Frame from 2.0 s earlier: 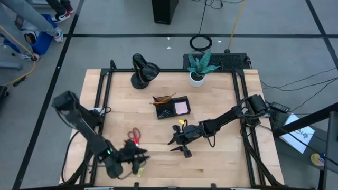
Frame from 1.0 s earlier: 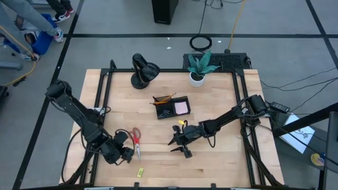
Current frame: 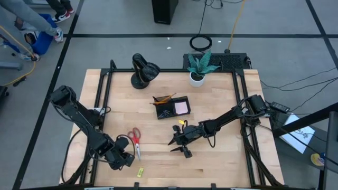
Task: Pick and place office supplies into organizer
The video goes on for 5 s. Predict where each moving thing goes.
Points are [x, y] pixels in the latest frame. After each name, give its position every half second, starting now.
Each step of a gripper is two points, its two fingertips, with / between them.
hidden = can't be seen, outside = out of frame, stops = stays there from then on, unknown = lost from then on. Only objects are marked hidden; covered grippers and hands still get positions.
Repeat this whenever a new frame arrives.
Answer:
robot's left gripper: [124, 158]/[129, 160] [124, 158]/[129, 160] [128, 159]/[130, 160] [128, 160]/[128, 160] [131, 157]/[131, 157] [137, 149]/[138, 150] [149, 134]/[149, 134] [158, 116]/[158, 116] [162, 112]/[163, 112] [161, 111]/[161, 111] [159, 118]/[163, 121]
robot's right gripper: [170, 150]/[168, 145] [170, 150]/[168, 145] [170, 150]/[168, 145] [170, 150]/[168, 145] [170, 150]/[168, 145] [172, 152]/[170, 147] [175, 160]/[173, 154] stops

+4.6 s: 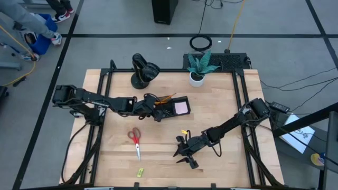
robot's left gripper: [160, 110]/[162, 111] [158, 122]/[162, 125] [151, 137]/[154, 139] [151, 137]/[154, 139] [153, 138]/[155, 139] [157, 140]/[160, 142] [162, 142]/[164, 142] [155, 137]/[158, 136] [145, 138]/[148, 136] [139, 136]/[143, 134] [138, 131]/[141, 129]
robot's right gripper: [176, 162]/[173, 157] [176, 162]/[174, 157] [177, 162]/[175, 156] [189, 165]/[184, 161] [208, 137]/[205, 131] [210, 125]/[208, 119] stops

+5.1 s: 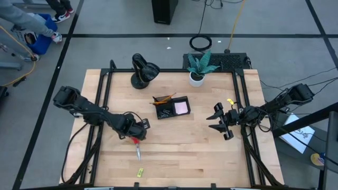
red-handled scissors: [136, 140] [136, 140] [136, 140] [136, 140] [137, 140] [139, 139] [142, 134] [146, 123] [150, 111] [157, 99] [163, 90]
robot's left gripper: [138, 130]/[141, 129] [137, 133]/[140, 132] [138, 132]/[141, 130] [140, 132]/[143, 130] [141, 131]/[141, 131] [142, 131]/[142, 131] [147, 125]/[147, 125] [151, 118]/[151, 118] [156, 109]/[156, 110] [164, 100]/[165, 101] [169, 90]/[170, 91]

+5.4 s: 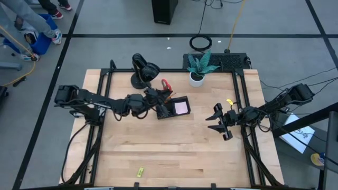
red-handled scissors: [166, 89] [164, 92] [162, 94] [163, 97] [166, 99] stops
robot's left gripper: [171, 90]/[172, 90] [173, 91]/[173, 92] [167, 94]/[168, 95] [164, 96]/[165, 97] [165, 96]/[169, 103] [158, 112]/[162, 118] [153, 131]/[158, 135] [152, 148]/[160, 147] [141, 160]/[151, 159] [135, 169]/[145, 170] [137, 172]/[146, 173]

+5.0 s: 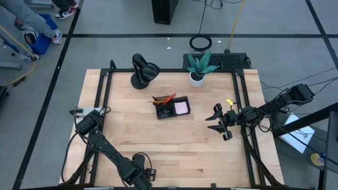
robot's left gripper: [137, 172]/[146, 173] [135, 170]/[145, 172] [135, 170]/[144, 172] [135, 170]/[143, 171] [137, 170]/[142, 171] [137, 170]/[142, 171] [138, 170]/[141, 170] [139, 167]/[142, 167] [142, 159]/[145, 159] [146, 150]/[149, 150] [152, 136]/[155, 136]

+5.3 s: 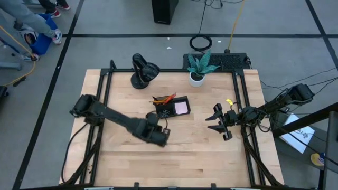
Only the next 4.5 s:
robot's left gripper: [155, 127]/[158, 128] [161, 115]/[164, 116] [163, 110]/[165, 112] [163, 109]/[165, 111] [163, 111]/[165, 113] [163, 110]/[166, 113] [165, 112]/[169, 117] [172, 123]/[175, 131] [173, 143]/[175, 151] [160, 136]/[160, 145]

